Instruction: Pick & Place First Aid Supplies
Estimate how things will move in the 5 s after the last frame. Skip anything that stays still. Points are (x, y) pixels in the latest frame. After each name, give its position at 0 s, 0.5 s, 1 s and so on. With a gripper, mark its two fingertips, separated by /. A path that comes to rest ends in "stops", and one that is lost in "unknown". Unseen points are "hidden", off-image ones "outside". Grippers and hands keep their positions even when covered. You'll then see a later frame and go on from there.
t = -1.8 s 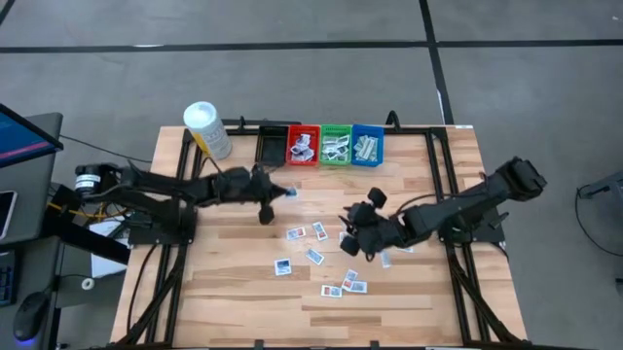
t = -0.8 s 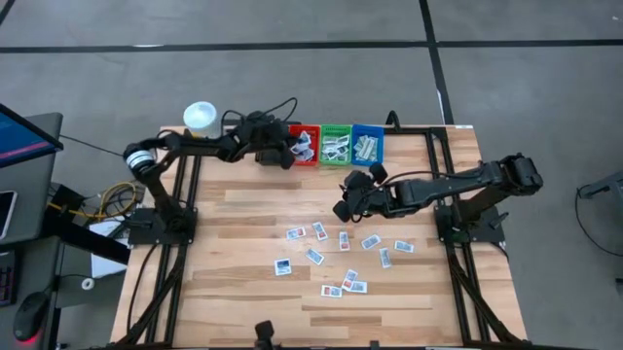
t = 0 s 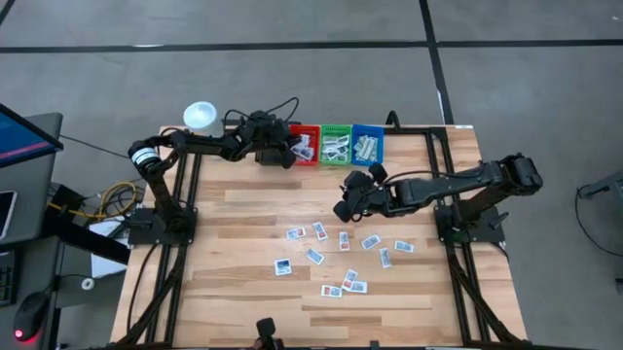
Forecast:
robot's left gripper: (300, 138)/(301, 141) (302, 138)/(304, 143) (292, 153)/(293, 157) (284, 199)/(285, 204) (273, 244)/(273, 247) (273, 256)/(272, 263) (278, 258)/(277, 267) (278, 256)/(278, 265) (276, 255)/(276, 265) (276, 261)/(275, 266) (276, 265)/(276, 265)
robot's right gripper: (341, 185)/(346, 180) (341, 188)/(346, 182) (339, 197)/(343, 191) (334, 215)/(338, 208) (336, 231)/(339, 223) stops

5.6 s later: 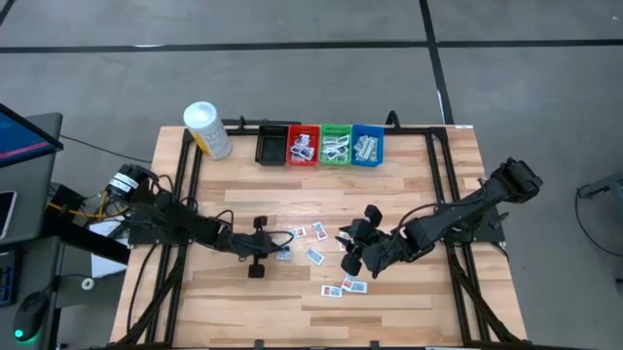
square blue and white packet: (283, 253) (296, 227) (308, 200) (311, 175) (301, 151) (297, 142) stops
robot's left gripper: (282, 250)/(282, 250) (296, 230)/(296, 231) (311, 208)/(311, 208) (309, 165)/(309, 166) (297, 142)/(298, 142) (294, 142)/(295, 143) (296, 139)/(296, 140) (295, 138)/(297, 141) (300, 139)/(301, 141) (299, 162)/(300, 165) (298, 214)/(297, 217)
robot's right gripper: (336, 237)/(340, 229) (334, 239)/(338, 232) (335, 224)/(339, 218) (341, 206)/(345, 199) (345, 192)/(350, 186) (346, 189)/(351, 183) (346, 189)/(351, 183) (345, 190)/(350, 184) (344, 197)/(348, 191) (359, 226)/(359, 218) (385, 254)/(385, 246)

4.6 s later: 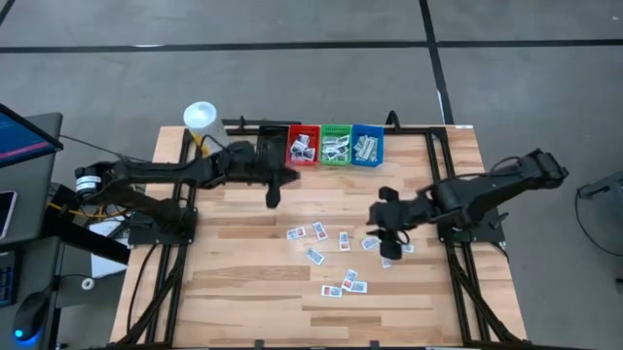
narrow white ointment packet: (385, 258) (385, 258) (385, 258) (385, 258) (383, 257) (381, 258) (371, 262) (351, 254) (337, 243) (329, 235) (320, 227)
robot's left gripper: (300, 173)/(300, 176) (297, 220)/(296, 223) (293, 225)/(293, 228) (294, 223)/(294, 226) (294, 222)/(294, 225) (294, 221)/(294, 224) (295, 220)/(295, 223) (298, 217)/(298, 222) (304, 211)/(306, 214) (312, 210)/(314, 212) (318, 214)/(319, 217)
robot's right gripper: (366, 232)/(366, 224) (390, 252)/(391, 244) (388, 261)/(391, 254) (390, 257)/(393, 251) (383, 260)/(386, 254) (383, 256)/(384, 255) (374, 264)/(374, 264) (354, 256)/(354, 256) (328, 231)/(328, 231) (323, 227)/(323, 227) (322, 227)/(322, 227)

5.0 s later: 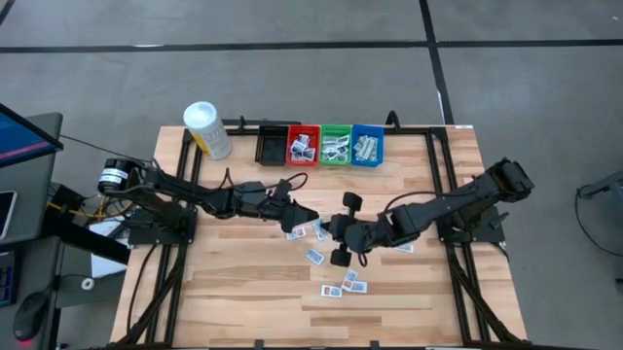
narrow white ointment packet: (320, 227) (320, 228) (319, 228) (319, 226) (316, 209) (295, 162) (276, 136) (273, 136) (274, 140) stops
robot's left gripper: (318, 214)/(319, 217) (318, 216)/(319, 219) (318, 216)/(319, 219) (318, 217)/(318, 217) (318, 207)/(318, 207) (298, 157)/(299, 157) (271, 125)/(271, 125) (268, 136)/(272, 137) (283, 148)/(285, 151) (297, 196)/(298, 200) (297, 199)/(298, 204)
robot's right gripper: (322, 227)/(322, 227) (321, 225)/(321, 225) (319, 223)/(319, 223) (319, 223)/(319, 223) (322, 221)/(325, 212) (330, 200)/(335, 188) (337, 167)/(343, 159) (341, 177)/(348, 166) (370, 204)/(373, 194) (398, 235)/(402, 225) (401, 249)/(405, 236)

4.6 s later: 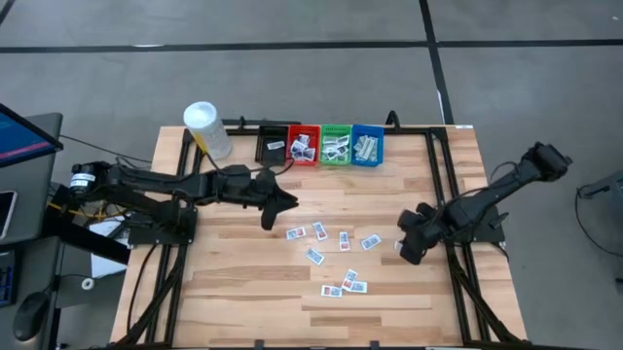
narrow white ointment packet: (404, 247) (403, 247) (403, 247) (397, 243) (369, 226) (342, 208) (320, 194) (319, 194) (319, 194) (322, 217) (325, 239)
robot's left gripper: (297, 199)/(298, 203) (297, 199)/(298, 204) (297, 199)/(298, 204) (297, 199)/(298, 204) (300, 198)/(300, 203) (302, 197)/(300, 203) (306, 188)/(304, 197) (319, 186)/(318, 194) (326, 189)/(324, 197) (325, 192)/(324, 192) (325, 190)/(325, 190)
robot's right gripper: (400, 240)/(404, 230) (400, 250)/(404, 237) (399, 247)/(403, 240) (392, 249)/(393, 249) (348, 237)/(348, 237) (321, 201)/(321, 201) (316, 199)/(316, 199) (315, 199)/(315, 199) (316, 199)/(316, 199) (315, 200)/(316, 197) (316, 205)/(320, 191)

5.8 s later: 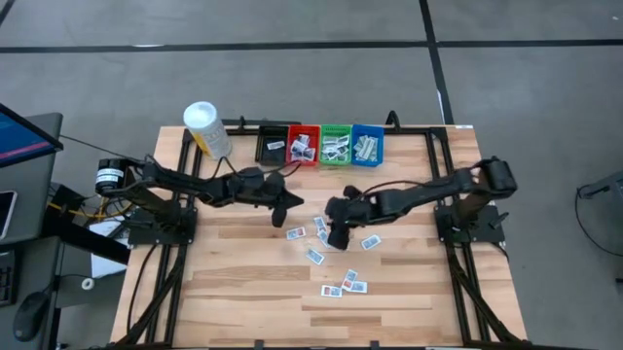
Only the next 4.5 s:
white packet with red mark: (344, 241) (343, 241) (342, 240) (342, 240) (340, 237) (326, 219) (323, 211) (320, 203) (316, 193) (313, 185)
robot's left gripper: (304, 201)/(304, 202) (301, 205)/(301, 205) (302, 203)/(302, 204) (302, 203)/(302, 203) (303, 203)/(303, 203) (304, 202)/(304, 202) (304, 202)/(305, 202) (304, 198)/(306, 198) (304, 193)/(306, 192) (305, 183)/(307, 181)
robot's right gripper: (327, 222)/(331, 212) (343, 235)/(346, 228) (344, 238)/(348, 230) (347, 240)/(349, 236) (343, 233)/(343, 233) (328, 211)/(328, 210) (321, 194)/(321, 194) (320, 193)/(320, 193) (319, 185)/(319, 185) (316, 179)/(316, 179)

